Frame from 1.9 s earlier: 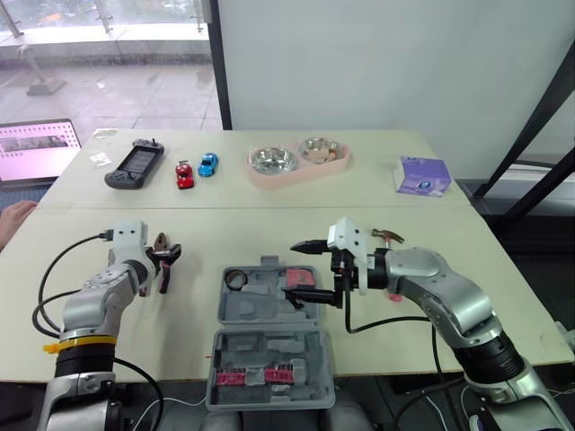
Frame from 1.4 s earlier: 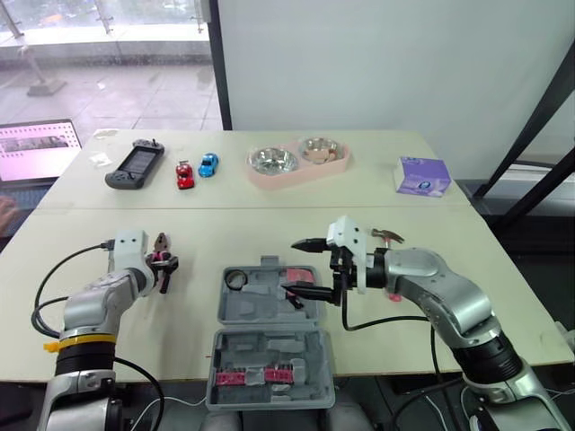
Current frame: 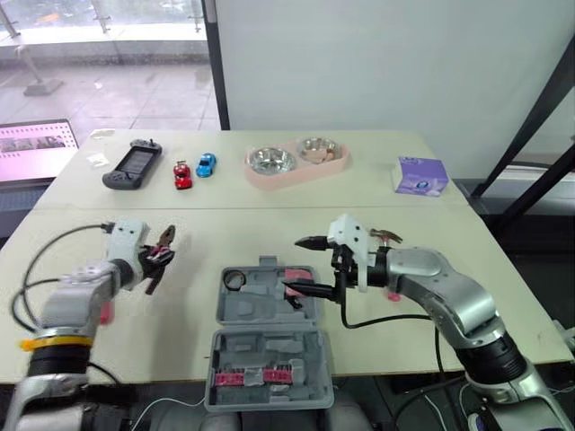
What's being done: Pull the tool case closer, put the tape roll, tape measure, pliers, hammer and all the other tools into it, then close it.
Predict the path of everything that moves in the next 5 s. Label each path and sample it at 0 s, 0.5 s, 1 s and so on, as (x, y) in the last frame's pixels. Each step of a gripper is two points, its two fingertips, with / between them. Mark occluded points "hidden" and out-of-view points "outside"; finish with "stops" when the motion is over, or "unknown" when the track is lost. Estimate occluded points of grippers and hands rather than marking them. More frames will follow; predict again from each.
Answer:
pink and black pliers: (155, 259) (184, 289) (206, 293) (211, 290) (213, 289) (215, 288) (246, 288) (268, 293) (264, 299) (261, 300) (259, 302)
left gripper: (155, 252)/(173, 253) (197, 275)/(203, 295) (223, 278)/(225, 301) (230, 272)/(231, 299) (234, 268)/(234, 301) (238, 264)/(237, 302) (195, 273)/(200, 311) (164, 285)/(173, 325) (170, 291)/(178, 334) (174, 290)/(182, 333) (178, 289)/(186, 332)
right gripper: (294, 242)/(282, 282) (266, 264)/(260, 297) (244, 279)/(240, 305) (241, 280)/(239, 304) (240, 281)/(240, 298) (240, 281)/(241, 292) (269, 282)/(270, 292) (288, 286)/(289, 296) (284, 292)/(285, 301) (281, 293)/(282, 303) (278, 295)/(279, 304)

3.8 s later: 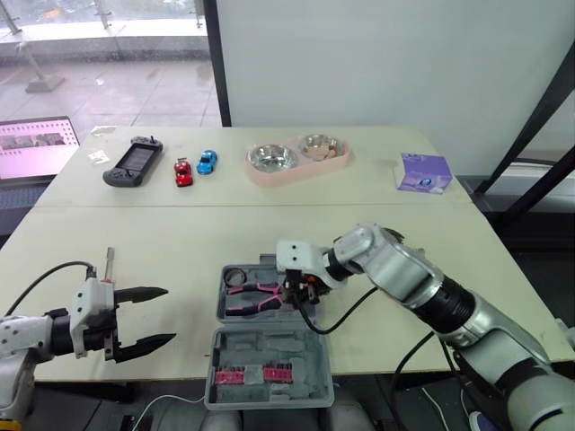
pink and black pliers: (265, 298) (262, 300) (260, 301) (257, 303) (255, 304) (255, 304) (255, 304) (255, 304) (258, 309) stops
left gripper: (168, 291)/(176, 335) (172, 290)/(180, 334) (176, 289)/(184, 333) (181, 288)/(189, 331) (180, 286)/(188, 328) (178, 284)/(187, 326) (177, 285)/(187, 327) (176, 288)/(186, 329) (176, 290)/(185, 331) (176, 293)/(185, 334) (176, 296)/(185, 337)
right gripper: (286, 291)/(287, 301) (282, 292)/(283, 302) (279, 294)/(280, 304) (276, 295)/(277, 305) (271, 292)/(272, 302) (256, 286)/(256, 294) (247, 287)/(248, 292) (249, 291)/(250, 296) (253, 299)/(254, 303) (252, 306)/(253, 310) (250, 312)/(251, 316)

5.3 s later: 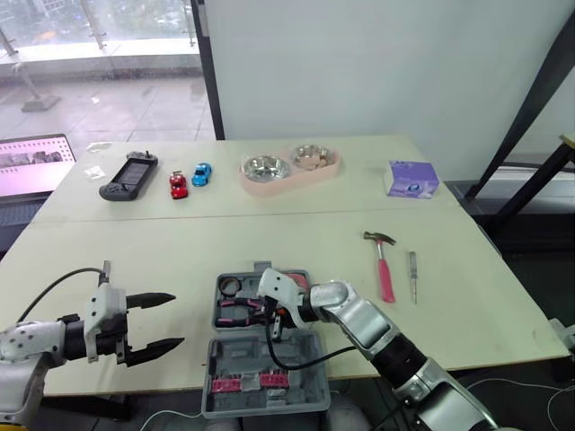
pink and black pliers: (257, 311) (257, 311) (257, 311) (258, 310) (262, 303) (262, 292) (263, 280) (262, 271) (257, 271) stops
grey tool case: (270, 336) (270, 336) (270, 336) (271, 335) (271, 332) (271, 319) (271, 306) (270, 296) (265, 296) stops
left gripper: (176, 297)/(185, 339) (185, 321)/(190, 341) (195, 340)/(196, 343) (211, 338)/(211, 341) (223, 321)/(224, 323) (225, 308)/(226, 311) (227, 296)/(228, 298) (226, 287)/(226, 289) (210, 292)/(211, 294) (118, 293)/(123, 300) (47, 328)/(48, 333)
right gripper: (249, 315)/(250, 320) (297, 315)/(297, 320) (333, 317)/(333, 321) (325, 323)/(325, 327) (316, 315)/(316, 319) (314, 303)/(315, 307) (313, 291)/(314, 295) (315, 280)/(316, 285) (333, 278)/(333, 282) (398, 251)/(394, 258) (466, 271)/(447, 285)

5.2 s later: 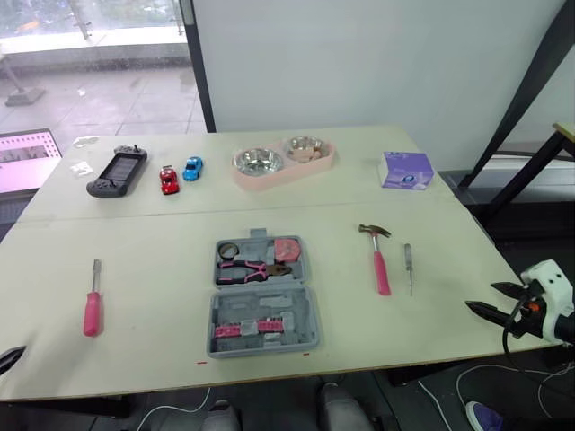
clear tester screwdriver: (416, 271) (416, 271) (416, 271) (416, 271) (415, 263) (347, 246) (274, 272) (253, 292) (252, 296) stops
left gripper: (25, 346)/(24, 349) (114, 301)/(129, 321) (196, 266)/(220, 302) (234, 270)/(251, 319) (232, 271)/(249, 318) (202, 275)/(218, 316) (171, 284)/(184, 325) (163, 290)/(174, 333) (165, 291)/(178, 335) (168, 292)/(182, 334) (170, 292)/(183, 335)
right gripper: (491, 285)/(464, 302) (445, 278)/(455, 286) (407, 272)/(444, 274) (403, 274)/(431, 274) (410, 265)/(417, 265) (351, 246)/(353, 250) (280, 269)/(280, 275) (257, 289)/(257, 295) (254, 294)/(254, 299) (253, 296)/(253, 302) (250, 297)/(250, 302)

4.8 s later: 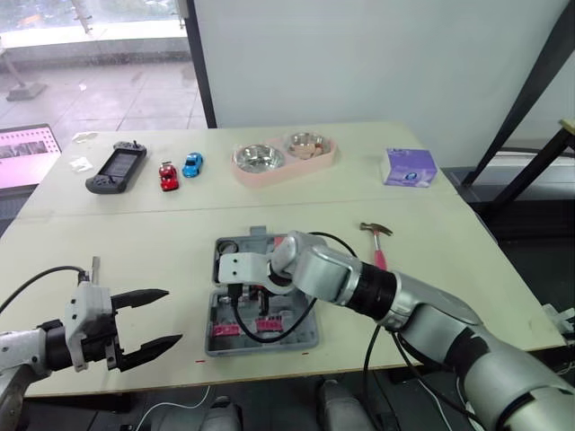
left gripper: (169, 293)/(182, 335) (171, 292)/(185, 335) (172, 292)/(186, 334) (172, 292)/(186, 334) (172, 291)/(186, 333) (173, 290)/(187, 331) (173, 289)/(188, 329) (173, 287)/(188, 328) (173, 286)/(188, 326) (127, 308)/(137, 338) (69, 336)/(75, 352)
right gripper: (251, 296)/(251, 302) (250, 297)/(250, 302) (249, 297)/(249, 302) (248, 296)/(248, 302) (246, 295)/(246, 304) (243, 291)/(242, 307) (241, 291)/(240, 306) (240, 293)/(240, 304) (239, 295)/(239, 301) (305, 296)/(299, 308) (387, 297)/(374, 316)

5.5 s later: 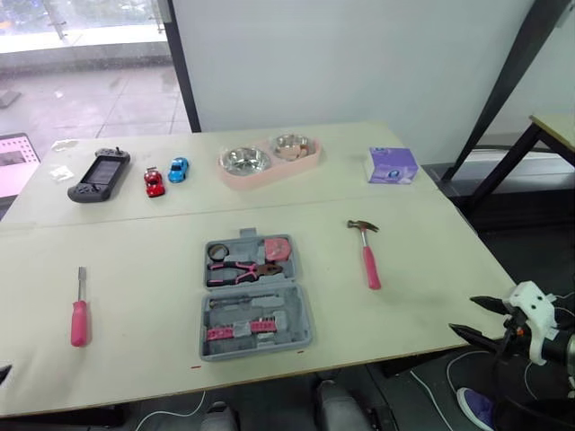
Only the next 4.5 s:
pink-handled hammer: (384, 260) (384, 260) (383, 260) (379, 259) (370, 290) (363, 311) (361, 311) (360, 311) (358, 311) (354, 310)
left gripper: (11, 365)/(12, 367) (139, 299)/(163, 330) (180, 282)/(199, 319) (188, 281)/(206, 322) (191, 278)/(210, 319) (192, 274)/(211, 314) (193, 276)/(210, 315) (192, 280)/(208, 320) (194, 280)/(211, 318) (197, 276)/(216, 313)
right gripper: (470, 298)/(448, 325) (414, 265)/(383, 277) (398, 241)/(367, 244) (385, 245)/(370, 247) (368, 274)/(360, 275) (360, 292)/(352, 294) (364, 283)/(348, 285) (371, 266)/(343, 270) (370, 266)/(341, 269) (363, 278)/(341, 278)

